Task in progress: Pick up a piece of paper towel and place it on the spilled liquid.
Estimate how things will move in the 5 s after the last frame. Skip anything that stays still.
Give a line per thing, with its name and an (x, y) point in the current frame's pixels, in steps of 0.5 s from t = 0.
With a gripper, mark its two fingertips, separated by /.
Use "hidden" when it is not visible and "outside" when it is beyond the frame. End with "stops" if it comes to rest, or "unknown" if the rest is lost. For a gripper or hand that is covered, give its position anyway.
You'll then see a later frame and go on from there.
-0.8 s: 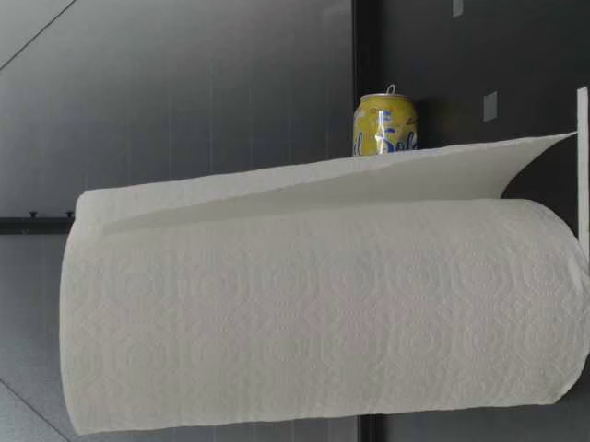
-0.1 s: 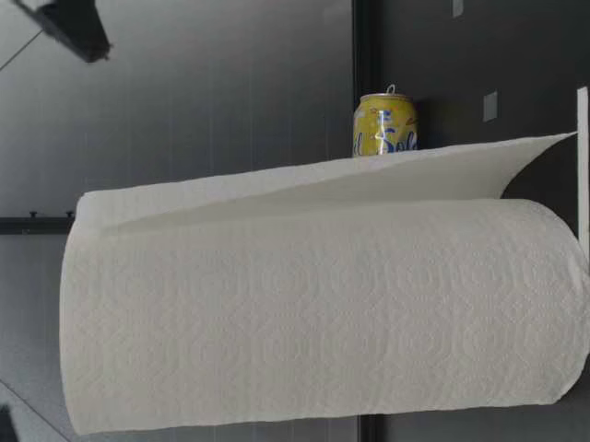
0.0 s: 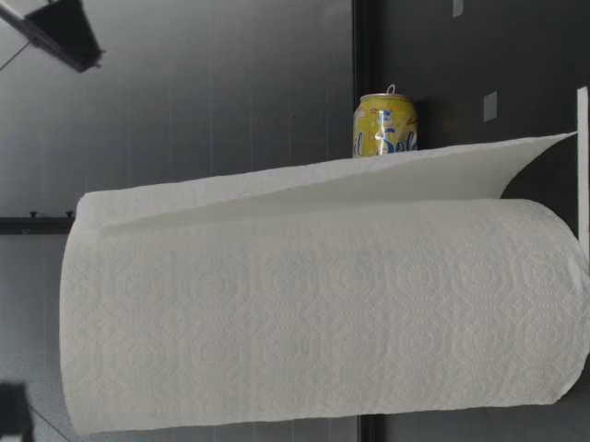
white paper towel sheet: (330, 186) (330, 187) (330, 187) (328, 190) (323, 187) (317, 185) (313, 183) (313, 175) (319, 158) (385, 84) (422, 24)
left gripper: (21, 385)/(26, 405) (50, 359)/(62, 373) (74, 339)/(90, 349) (74, 342)/(90, 351) (74, 342)/(90, 352) (74, 343)/(90, 352) (74, 343)/(90, 353) (74, 344)/(90, 353) (75, 341)/(91, 351) (76, 335)/(92, 346) (55, 337)/(71, 345)
right gripper: (100, 57)/(83, 70) (156, 98)/(139, 109) (224, 141)/(203, 149) (336, 199)/(293, 189) (329, 192)/(288, 180) (323, 185)/(282, 171) (312, 177)/(282, 167) (294, 165)/(284, 162) (303, 132)/(297, 130) outside outside

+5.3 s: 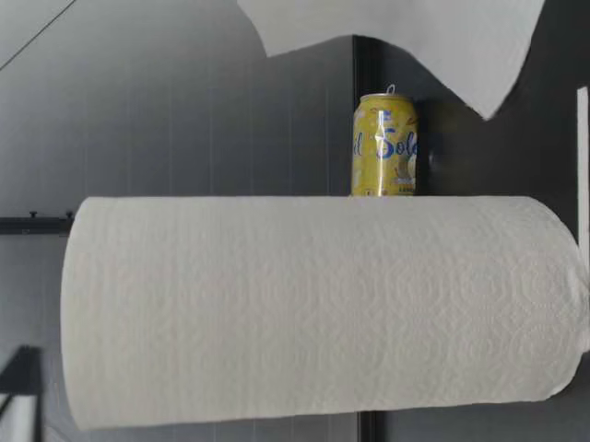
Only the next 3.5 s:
white paper towel sheet: (406, 11) (378, 18) (381, 33) (382, 32) (401, 29) (421, 32) stops
right gripper: outside outside (380, 8)/(375, 5) (382, 14)/(370, 9) (308, 37)/(292, 30) (195, 64)/(186, 61) outside outside

